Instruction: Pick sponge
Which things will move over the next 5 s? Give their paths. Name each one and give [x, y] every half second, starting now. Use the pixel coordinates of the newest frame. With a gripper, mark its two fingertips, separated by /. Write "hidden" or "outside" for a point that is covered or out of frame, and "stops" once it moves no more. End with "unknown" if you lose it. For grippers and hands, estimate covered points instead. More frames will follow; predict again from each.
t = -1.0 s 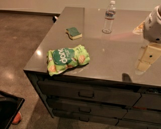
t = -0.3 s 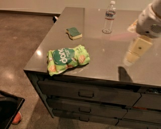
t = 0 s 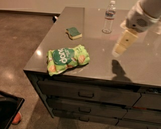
green and yellow sponge: [74, 33] [74, 33] [74, 33] [74, 33] [74, 33] [74, 33] [74, 33] [74, 33] [74, 33] [74, 33] [80, 28]
robot gripper: [115, 55]/[122, 26] [98, 44]/[111, 22] [86, 36]/[102, 19] [79, 35]/[98, 20] [72, 33]/[93, 20] [67, 33]/[89, 21] [65, 34]/[86, 24] [65, 36]/[85, 27] [64, 38]/[84, 28] [68, 37]/[80, 31] [76, 32]/[85, 26]

